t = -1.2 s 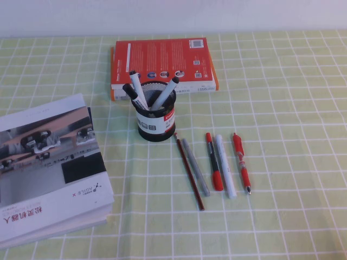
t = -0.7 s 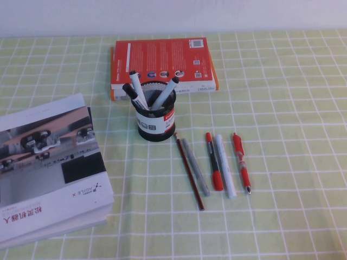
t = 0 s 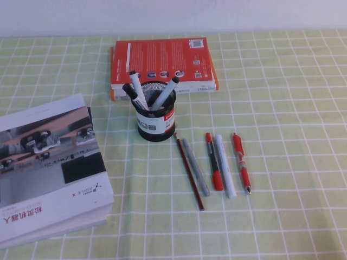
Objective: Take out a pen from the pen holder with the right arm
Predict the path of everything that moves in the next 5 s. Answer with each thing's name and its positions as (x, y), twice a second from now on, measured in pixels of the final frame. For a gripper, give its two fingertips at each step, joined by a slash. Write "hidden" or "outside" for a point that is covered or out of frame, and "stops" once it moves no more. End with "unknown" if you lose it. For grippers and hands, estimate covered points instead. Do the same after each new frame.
white marker with black cap: (160, 100) (160, 100) (160, 100) (160, 100) (160, 100) (160, 100) (160, 100) (159, 100) (156, 99) (171, 107) (211, 128)
white marker with black end: (141, 96) (141, 96) (141, 96) (141, 96) (141, 96) (141, 96) (141, 96) (141, 96) (141, 96) (146, 96) (158, 97)
black robot gripper: outside outside outside (291, 147)/(293, 135) (200, 117)/(200, 103) (172, 94)/(167, 79) (157, 91)/(151, 76) (157, 91)/(149, 77) (156, 87)/(148, 77) (168, 89)/(165, 83) (203, 100)/(210, 97)

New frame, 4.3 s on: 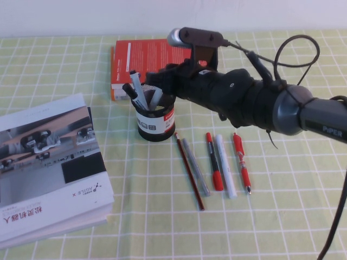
white marker with black cap: (156, 99) (195, 119) (234, 140) (241, 167) (237, 172) (234, 164) stops
white marker with black cap: (141, 105) (143, 102) (145, 99) (147, 96) stops
white marker with black end: (141, 96) (153, 97) (166, 98) stops
black robot gripper: (153, 85)/(147, 77) (189, 95)/(192, 91) (225, 106)/(237, 105) (228, 135)/(241, 131) (224, 144)/(236, 141) (221, 135)/(233, 133) (222, 139)/(242, 134) outside outside outside outside

